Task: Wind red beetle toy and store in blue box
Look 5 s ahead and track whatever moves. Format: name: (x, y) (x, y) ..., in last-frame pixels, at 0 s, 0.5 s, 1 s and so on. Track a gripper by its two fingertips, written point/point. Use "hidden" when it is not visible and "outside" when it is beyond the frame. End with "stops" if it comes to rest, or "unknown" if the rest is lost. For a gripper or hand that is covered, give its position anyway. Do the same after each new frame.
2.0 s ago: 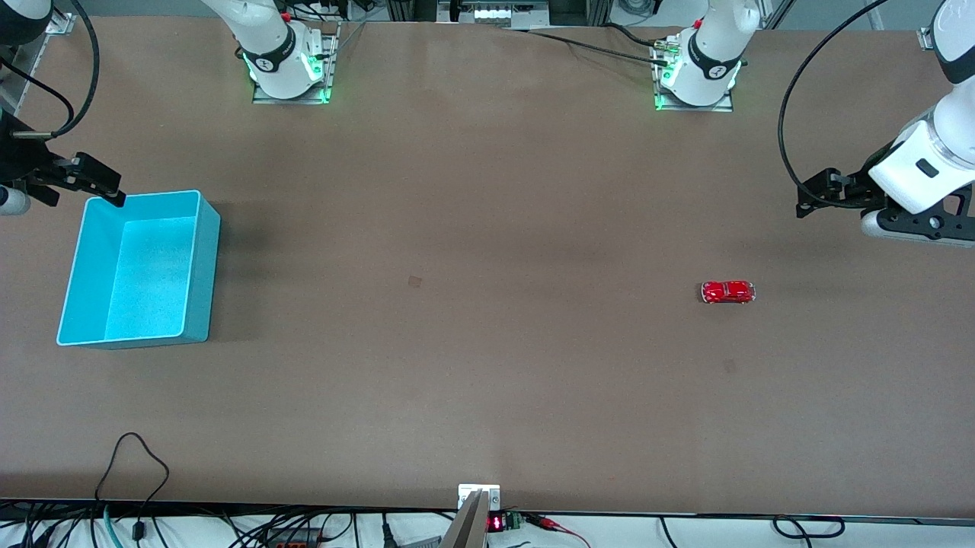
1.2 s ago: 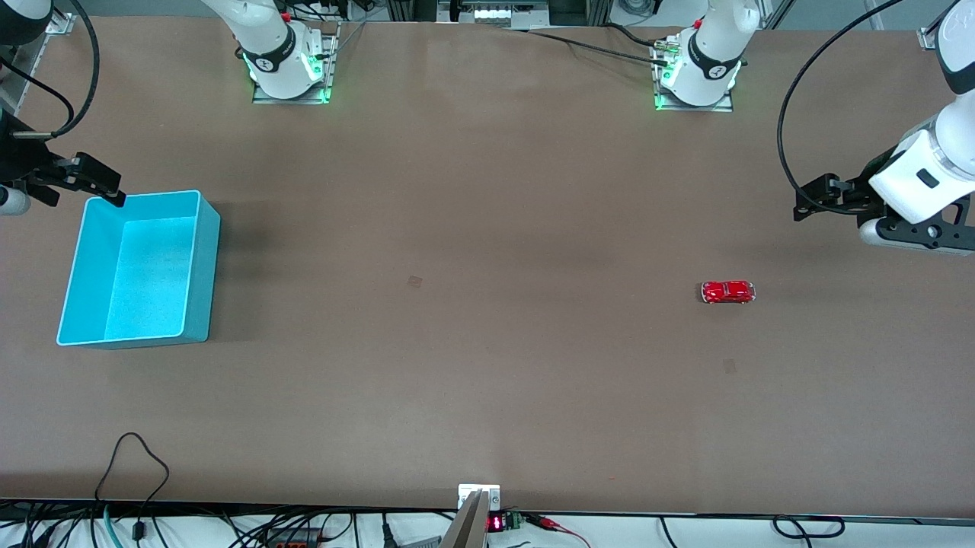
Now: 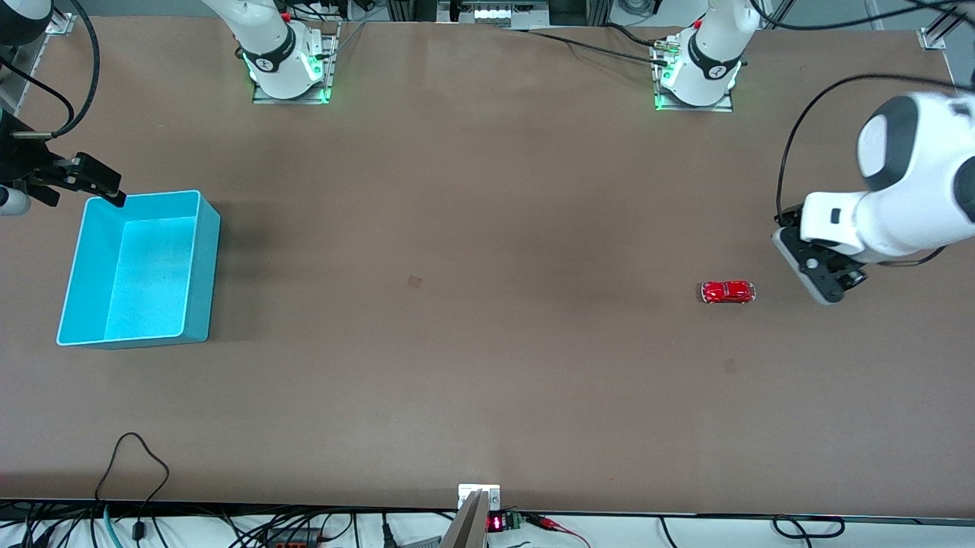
red beetle toy car: (727, 292) (727, 292) (727, 292) (731, 292) (764, 292) (797, 291) (810, 291) (794, 291) (694, 292) (487, 290) (305, 288)
robot's left gripper: (777, 237)/(807, 279) (748, 265)/(756, 307) (726, 272)/(732, 309) (725, 281)/(727, 300) (730, 282)/(733, 299) (788, 283)/(792, 300) (809, 283)/(812, 300) (804, 281)/(809, 305) (815, 269)/(824, 310) (804, 254)/(824, 297) (799, 228)/(836, 266)

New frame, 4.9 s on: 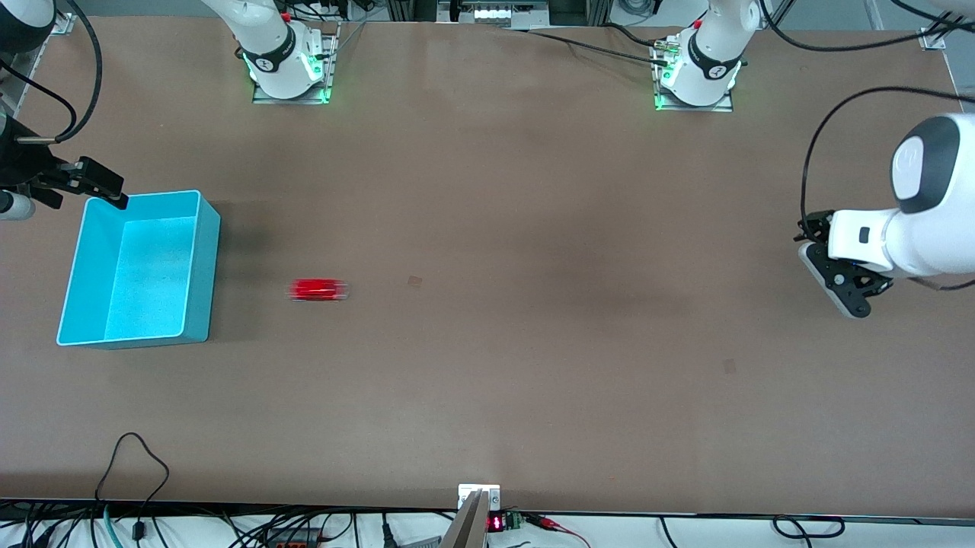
red beetle toy car: (317, 289) (275, 286) (251, 285) stops
robot's left gripper: (800, 238)/(831, 278) (801, 211)/(849, 242) (804, 206)/(866, 223) (833, 208)/(898, 215) (818, 186)/(880, 194) (797, 197)/(858, 206) (790, 215)/(852, 225) stops
robot's right gripper: (64, 205)/(123, 205) (60, 209)/(120, 210) (70, 220)/(130, 220) (146, 256)/(199, 251) (144, 249)/(196, 245) (164, 270)/(206, 244) (195, 285)/(218, 247) (225, 292)/(232, 252) (244, 303)/(247, 265) (252, 304)/(252, 267) (253, 298)/(253, 279)

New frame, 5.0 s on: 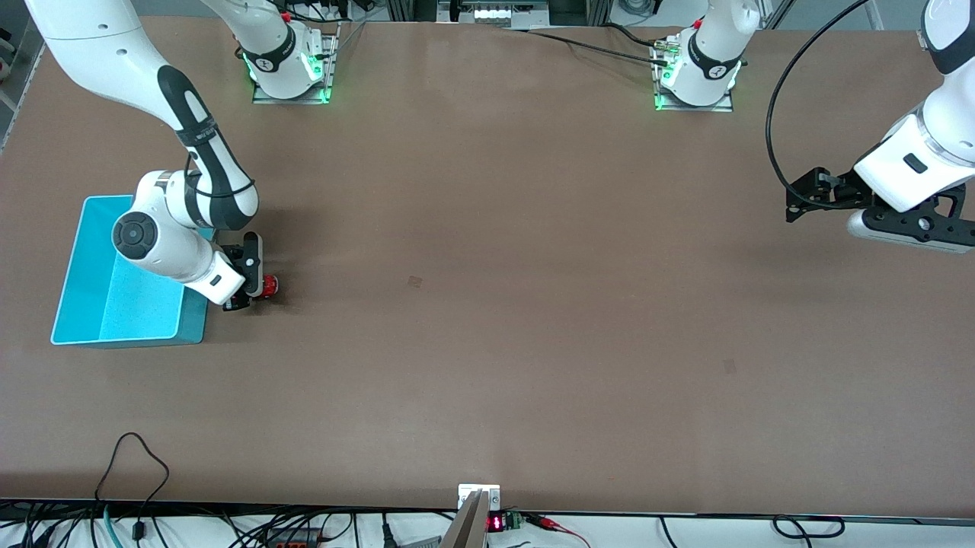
red beetle toy car: (253, 288) (256, 304) (227, 324) (151, 279) (134, 269) (138, 276) (146, 282) stops
robot's right gripper: (253, 298)/(253, 279) (256, 315)/(259, 296) (224, 337)/(237, 318) (149, 284)/(166, 274) (122, 262)/(139, 259) (132, 282)/(150, 280) (140, 285)/(160, 283) (127, 282)/(165, 279) (92, 282)/(133, 273) (86, 265)/(133, 257) (111, 219)/(159, 227)

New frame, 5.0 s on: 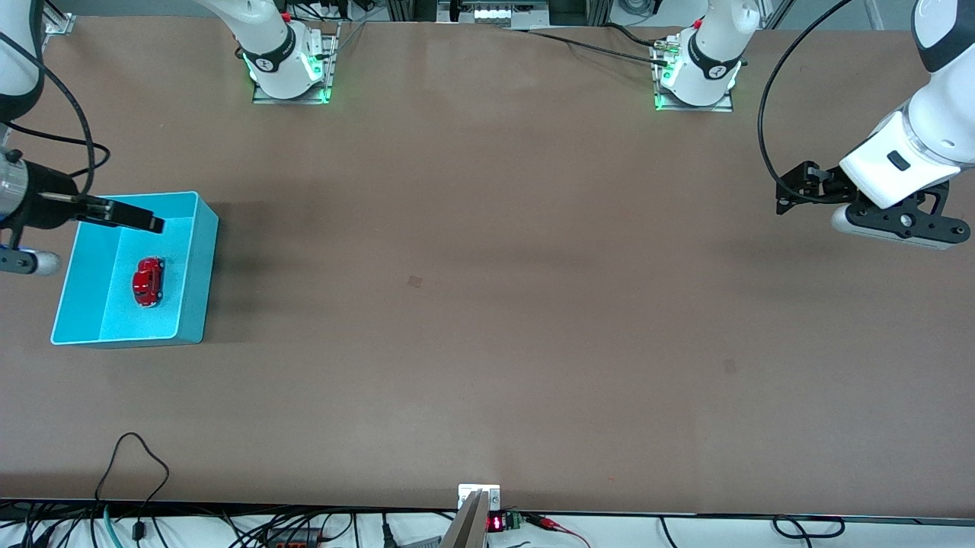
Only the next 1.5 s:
robot's right gripper: (111, 219)/(159, 227) (58, 212)/(115, 219) (66, 206)/(124, 212) (65, 189)/(122, 192)

